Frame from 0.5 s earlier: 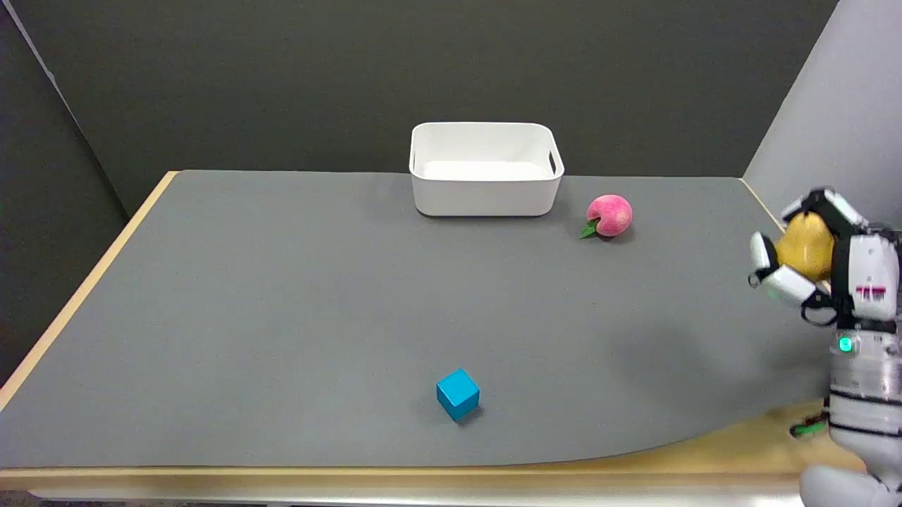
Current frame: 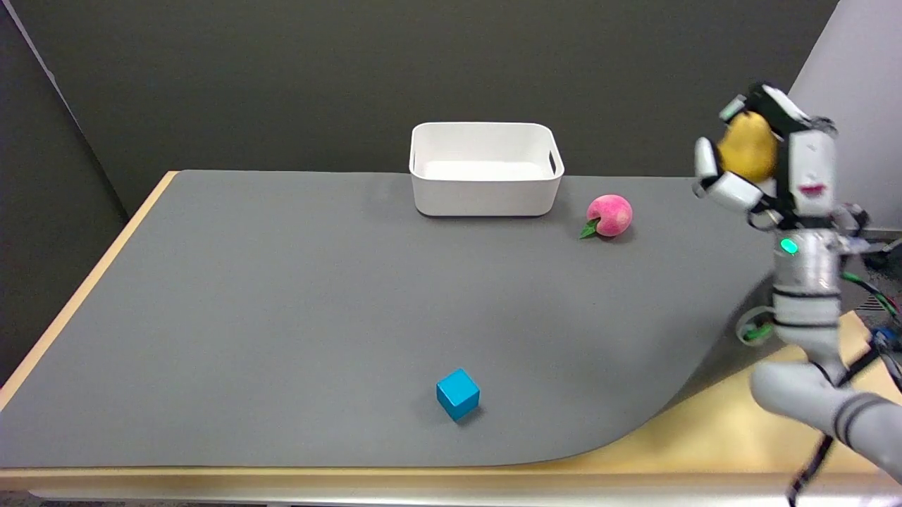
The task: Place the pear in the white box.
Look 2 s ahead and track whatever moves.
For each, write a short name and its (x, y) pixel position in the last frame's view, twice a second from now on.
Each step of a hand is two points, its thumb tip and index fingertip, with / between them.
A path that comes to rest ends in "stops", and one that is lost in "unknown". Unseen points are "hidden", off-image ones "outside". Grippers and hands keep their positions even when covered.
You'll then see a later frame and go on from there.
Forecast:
yellow pear: (747, 146) (617, 117) (540, 90) (523, 92) (519, 105)
robot hand: (702, 141)/(724, 115) (581, 117)/(593, 97) (509, 96)/(519, 77) (495, 97)/(507, 80) (489, 96)/(497, 85)

